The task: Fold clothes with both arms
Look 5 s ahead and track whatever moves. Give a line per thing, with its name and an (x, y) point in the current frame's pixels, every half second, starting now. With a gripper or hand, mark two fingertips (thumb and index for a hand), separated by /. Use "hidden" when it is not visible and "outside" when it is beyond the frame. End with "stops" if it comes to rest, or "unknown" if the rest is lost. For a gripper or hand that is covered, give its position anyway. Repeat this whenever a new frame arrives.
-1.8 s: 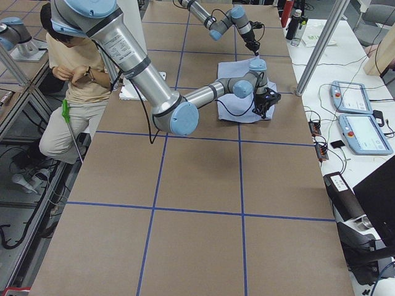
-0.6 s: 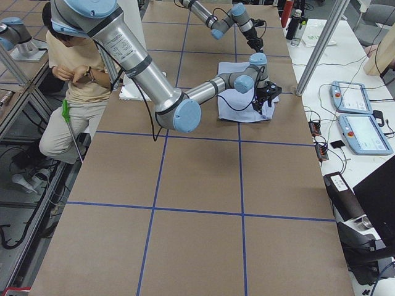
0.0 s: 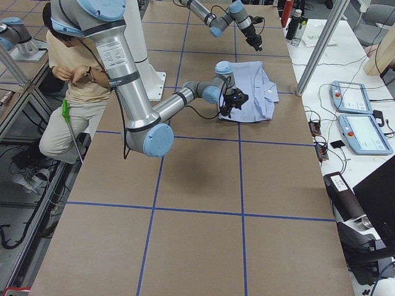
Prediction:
light blue shirt: (246, 92) (246, 92) (246, 92) (246, 92) (233, 96) (220, 98) (207, 100) (199, 102) stops
hand on the left: (69, 72)/(72, 76) (69, 72)/(72, 76) (69, 72)/(72, 76) (69, 72)/(72, 76) (67, 71)/(70, 74) (66, 69)/(69, 72) (66, 67)/(68, 70) stops
hand on the right: (73, 74)/(73, 82) (73, 74)/(74, 82) (73, 74)/(74, 82) (73, 73)/(74, 82) (69, 70)/(70, 77) (68, 68)/(68, 75) (68, 67)/(67, 73) stops
robot's left gripper: (258, 51)/(261, 51) (257, 50)/(260, 50) (257, 49)/(260, 49) (255, 48)/(259, 48) (255, 48)/(258, 47) (253, 47)/(256, 46) (243, 50)/(247, 50) (221, 59)/(227, 59) (213, 62)/(219, 63) (207, 70)/(212, 71) (206, 71)/(210, 72)
robot's right gripper: (239, 110)/(230, 118) (229, 114)/(219, 122) (227, 116)/(219, 121) (223, 117)/(223, 117) (201, 108)/(201, 109) (163, 99)/(162, 100) (149, 94)/(146, 98) (177, 90)/(167, 100) (207, 92)/(196, 102) (212, 94)/(202, 105) (213, 95)/(203, 106)

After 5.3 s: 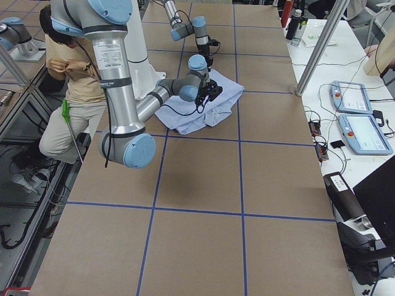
light blue shirt: (199, 102) (205, 99) (212, 95) (219, 92) (222, 92) (225, 91) stops
robot's left gripper: (207, 72)/(210, 72) (209, 72)/(209, 72) (218, 70)/(218, 70) (245, 69)/(245, 69) (259, 70)/(259, 70) (254, 64)/(257, 64) (244, 50)/(247, 48) (242, 46)/(246, 45) stops
robot's right gripper: (214, 96)/(203, 106) (215, 95)/(204, 106) (215, 95)/(204, 105) (216, 95)/(205, 105) (216, 94)/(205, 104) (209, 89)/(200, 99) (195, 87)/(191, 98) (190, 90)/(191, 99) (190, 92)/(192, 100) (190, 97)/(193, 104) (190, 105)/(193, 112)

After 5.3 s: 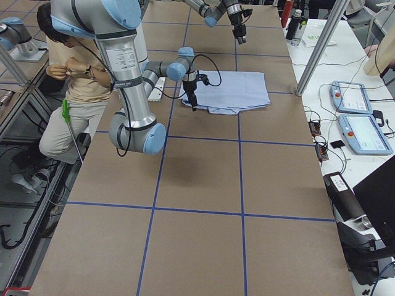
hand on the left: (64, 70)/(67, 74) (63, 97)/(61, 104) (64, 89)/(63, 95) (65, 76)/(66, 80) (65, 67)/(68, 71) (65, 66)/(67, 69) stops
robot's right gripper: (191, 104)/(194, 111) (193, 96)/(192, 104) (194, 89)/(187, 99) (193, 89)/(185, 99) (195, 92)/(185, 101) (195, 95)/(185, 102) (194, 96)/(184, 103) (192, 98)/(182, 104) (190, 98)/(181, 104) (188, 99)/(183, 102) (186, 98)/(185, 99)

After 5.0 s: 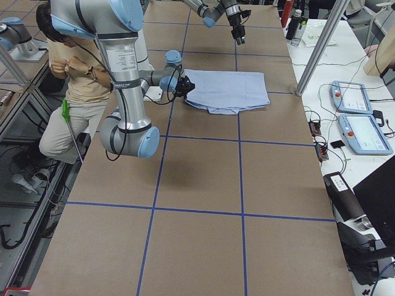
light blue shirt: (226, 91) (226, 92) (226, 92) (226, 92) (225, 92) (224, 92) (224, 91) (228, 92) (234, 93) (238, 92) (241, 92)
green-handled reacher stick: (72, 131) (72, 131) (72, 131) (72, 131) (72, 131) (71, 131) (71, 132) (74, 138) (76, 145) (77, 147) (77, 150)
hand on the left: (64, 64)/(67, 68) (64, 64)/(67, 68) (64, 65)/(67, 68) (65, 65)/(68, 68) (66, 76)/(67, 80) (65, 93)/(65, 98) (64, 110)/(63, 116) (70, 118)/(67, 125) (75, 125)/(71, 131) (76, 127)/(72, 134) (76, 129)/(72, 136)
hand on the right: (68, 62)/(66, 68) (68, 62)/(66, 68) (68, 62)/(66, 68) (69, 62)/(67, 68) (68, 74)/(67, 80) (66, 92)/(67, 98) (64, 110)/(67, 116) (69, 120)/(70, 127) (74, 128)/(73, 135) (76, 130)/(75, 138) (76, 132)/(75, 139)
robot's left gripper: (239, 46)/(243, 44) (219, 53)/(223, 51) (195, 66)/(199, 66) (186, 72)/(190, 72) (183, 73)/(185, 74) (183, 74)/(183, 74) (180, 68)/(180, 68) (193, 59)/(193, 59) (219, 58)/(219, 58) (233, 56)/(233, 56) (244, 59)/(244, 59)
robot's right gripper: (186, 98)/(185, 99) (185, 98)/(184, 99) (185, 98)/(184, 99) (184, 98)/(184, 99) (184, 98)/(184, 99) (184, 99)/(184, 99) (183, 94)/(183, 94) (197, 90)/(196, 90) (221, 87)/(220, 88) (239, 85)/(238, 86) (248, 90)/(247, 90)

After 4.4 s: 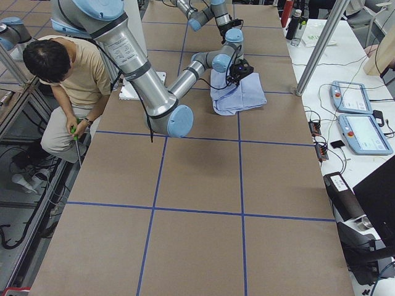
light blue shirt: (238, 92) (241, 92) (244, 91) stops
green-handled reacher stick: (77, 147) (77, 150) (76, 153) stops
hand on the right: (76, 130)/(75, 138) (76, 132)/(75, 139) (77, 133)/(76, 140) (75, 133)/(76, 141) (71, 132)/(75, 141) (71, 131)/(75, 141) (71, 131)/(75, 141) (72, 130)/(76, 140) (76, 129)/(80, 137) (75, 128)/(79, 136) (71, 122)/(75, 129)
robot's left gripper: (232, 56)/(233, 56) (243, 59)/(243, 59) (252, 62)/(252, 62) (259, 65)/(259, 65) (265, 57)/(271, 56) (259, 50)/(264, 49) (250, 34)/(250, 36) (245, 14)/(242, 18) outside/(239, 4) outside outside
robot's right gripper: (237, 85)/(237, 86) (247, 89)/(246, 89) (252, 94)/(251, 94) (259, 94)/(256, 95) (270, 88)/(261, 95) (269, 90)/(258, 98) (264, 109)/(257, 121) (255, 138)/(253, 153) (238, 166)/(238, 184) (225, 180)/(226, 199) (218, 185)/(219, 204)

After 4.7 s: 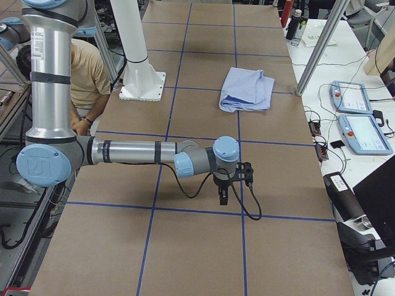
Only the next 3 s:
hand on the right: (73, 128)/(78, 136) (70, 116)/(73, 123) (66, 104)/(67, 110) (63, 91)/(61, 97) stops

